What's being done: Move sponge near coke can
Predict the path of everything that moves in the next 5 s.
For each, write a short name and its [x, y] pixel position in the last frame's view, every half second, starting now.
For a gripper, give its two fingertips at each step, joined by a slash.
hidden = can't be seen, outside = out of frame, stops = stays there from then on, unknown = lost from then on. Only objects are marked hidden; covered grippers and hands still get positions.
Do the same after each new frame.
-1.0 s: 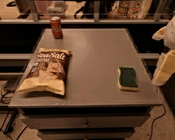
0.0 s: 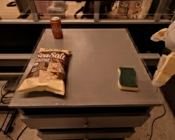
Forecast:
green and yellow sponge: [127, 79] [127, 79] [127, 79] [127, 79] [127, 79] [128, 79] [131, 74] [132, 65] [131, 65] [118, 58] [104, 51]
robot gripper: [151, 39]/[154, 84] [144, 47]/[148, 89] [136, 53]/[140, 92] [129, 59]/[134, 96] [125, 66]/[129, 98] [125, 67]/[128, 91] [127, 63]/[130, 85] [129, 53]/[131, 77] [128, 54]/[130, 77] [115, 47]/[115, 69] [103, 41]/[102, 61]

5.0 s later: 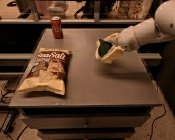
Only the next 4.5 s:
green and yellow sponge: [104, 51] [96, 46] [91, 42] [86, 38] [82, 35] [77, 33] [71, 33] [68, 33] [65, 33] [65, 38]
robot gripper: [103, 41]/[102, 61] [95, 37]/[95, 55] [91, 33]/[90, 50] [87, 30]/[84, 47] [82, 28]/[79, 44] [78, 26]/[74, 41] [72, 27]/[68, 41] [69, 25]/[64, 40] [67, 24]/[60, 40] [72, 25]/[63, 39]

